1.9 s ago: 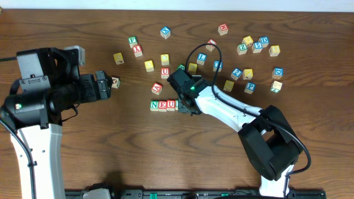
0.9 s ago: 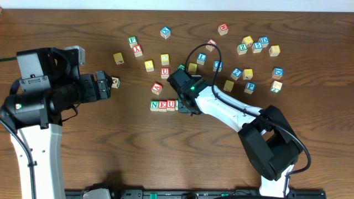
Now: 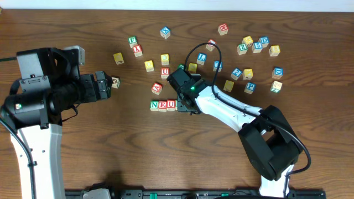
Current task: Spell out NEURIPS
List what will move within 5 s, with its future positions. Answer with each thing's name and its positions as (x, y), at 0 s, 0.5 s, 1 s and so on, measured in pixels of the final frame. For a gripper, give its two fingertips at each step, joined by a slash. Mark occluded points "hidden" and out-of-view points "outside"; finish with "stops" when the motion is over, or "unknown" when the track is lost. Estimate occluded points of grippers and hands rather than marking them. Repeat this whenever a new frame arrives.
robot's right gripper: (187, 104)/(196, 104) (189, 103)/(198, 103) (186, 97)/(195, 97) (189, 84)/(199, 84) (196, 69)/(217, 70) (230, 66)/(254, 70) (239, 68)/(264, 74) (240, 68)/(264, 77) (238, 83)/(258, 96) (241, 79)/(261, 93) (240, 81)/(260, 91)

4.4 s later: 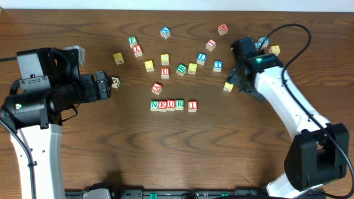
robot's right gripper: (237, 80)/(258, 93) (242, 80)/(262, 91) (239, 86)/(258, 96) (245, 84)/(263, 93) (244, 79)/(262, 87) (245, 80)/(259, 86) (246, 79)/(259, 85) (246, 79)/(259, 85) (246, 81)/(258, 87) (245, 83)/(257, 89) (249, 85)/(254, 87)

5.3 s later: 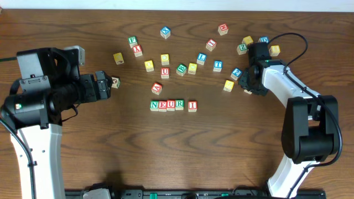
blue P block: (249, 88) (251, 87) hidden hidden (205, 103) (203, 104) (199, 106) (198, 106) stops
robot's right gripper: (249, 85)/(254, 87) (250, 83)/(255, 85) (234, 80)/(241, 82) (215, 95)/(221, 96) (204, 101)/(209, 101) (201, 102)/(206, 102) (198, 104)/(203, 104) (199, 106)/(204, 106) (196, 105)/(201, 105) (193, 102)/(198, 102) (196, 105)/(201, 105)

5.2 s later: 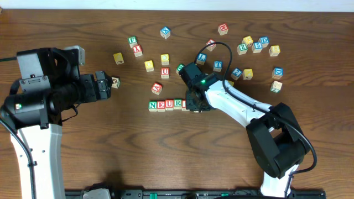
robot's right gripper: (196, 105)/(201, 105) (194, 103)/(201, 103) (195, 103)/(202, 103) (195, 102)/(204, 102) (191, 92)/(200, 92) (202, 76)/(214, 76) (215, 73)/(228, 86) (225, 65)/(230, 88) (230, 74)/(231, 94) (230, 79)/(231, 99) (232, 81)/(232, 99)

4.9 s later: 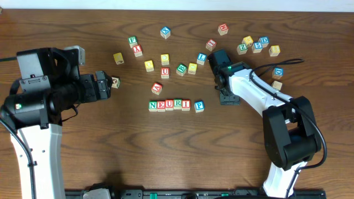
robot's right gripper: (231, 81)/(231, 99) (234, 85)/(234, 98) (229, 82)/(231, 94) (227, 78)/(231, 91) (221, 71)/(229, 81) (216, 70)/(226, 80) (208, 73)/(226, 75) (211, 89)/(229, 79) (214, 88)/(230, 76) (215, 90)/(229, 80) (216, 90)/(227, 82)

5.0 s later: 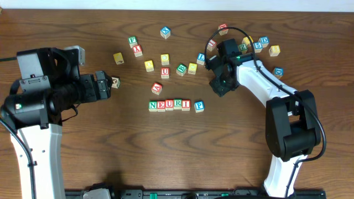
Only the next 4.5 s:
yellow S block: hidden hidden hidden hidden (222, 97) hidden hidden hidden (207, 112) (206, 110)
robot's right gripper: (216, 90)/(227, 82) (217, 91)/(226, 85) (218, 91)/(225, 86) (218, 91)/(224, 88) (217, 95)/(223, 93) (213, 104)/(218, 102) (207, 101)/(212, 100) (212, 108)/(217, 107) (209, 112)/(214, 111) (204, 111)/(209, 110)

